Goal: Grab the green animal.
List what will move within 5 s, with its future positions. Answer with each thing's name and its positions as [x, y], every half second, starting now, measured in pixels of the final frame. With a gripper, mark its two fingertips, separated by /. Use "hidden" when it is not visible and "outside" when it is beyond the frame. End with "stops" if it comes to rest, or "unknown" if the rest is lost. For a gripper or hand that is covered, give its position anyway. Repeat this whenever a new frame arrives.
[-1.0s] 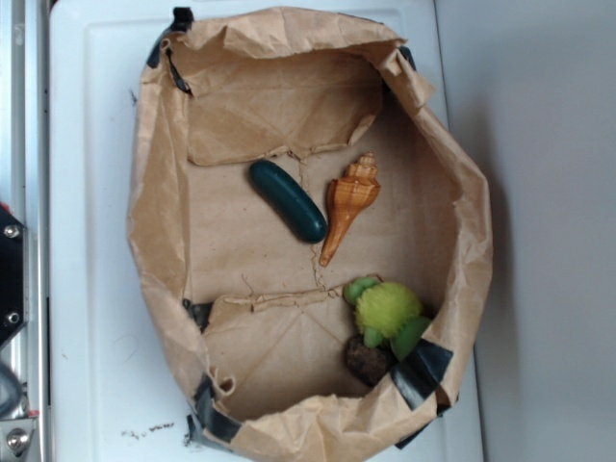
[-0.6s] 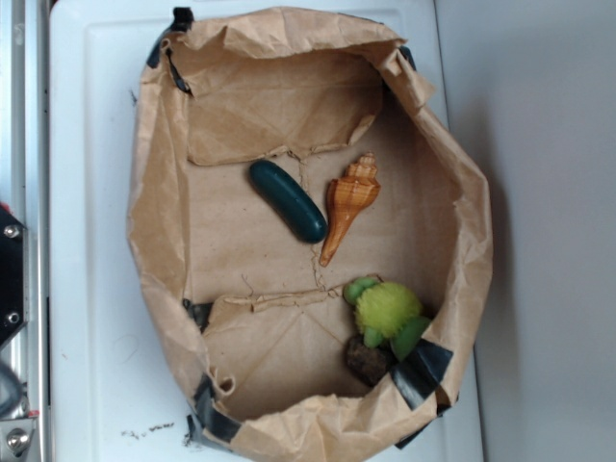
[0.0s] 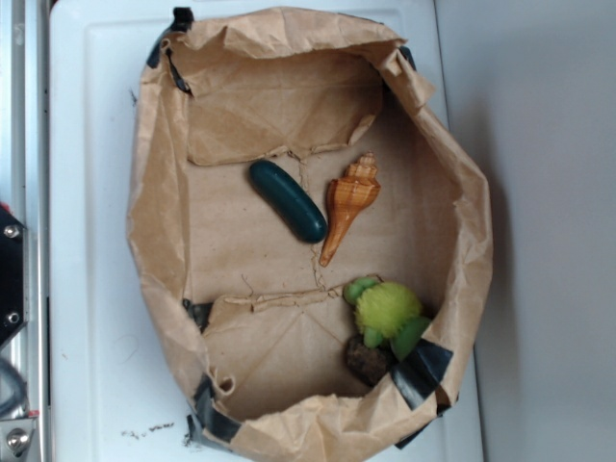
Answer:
robot gripper: outside [159, 249]/[165, 116] [278, 227]/[274, 103] [285, 221]/[282, 105] [289, 231]/[294, 130] [299, 306]/[312, 201] [281, 322]/[308, 221] [302, 312]/[330, 220] [380, 322]/[390, 236] [381, 350]/[390, 264] [364, 359]/[377, 273]

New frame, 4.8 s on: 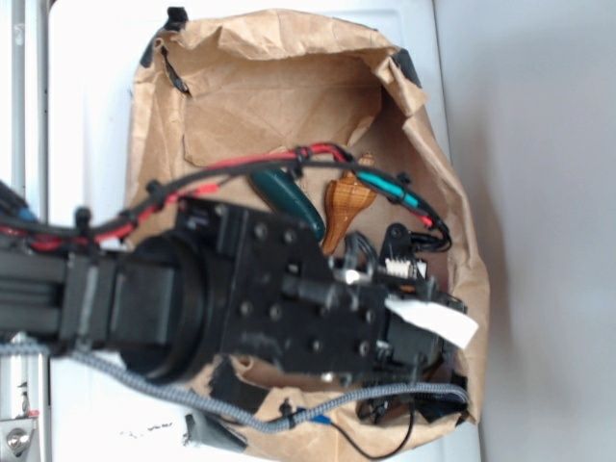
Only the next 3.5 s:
green plush turtle: hidden [381, 342] [376, 338] hidden hidden hidden [395, 332] [345, 252]
brown rock: hidden [347, 383] [344, 380] hidden hidden hidden [320, 369] [320, 369]
robot gripper: [375, 366]/[387, 284] [347, 350]/[361, 256] [345, 320]/[356, 221] [362, 336]/[373, 247] [380, 353]/[390, 273] [394, 365]/[403, 302] [390, 351]/[397, 298] [339, 275]/[346, 219]

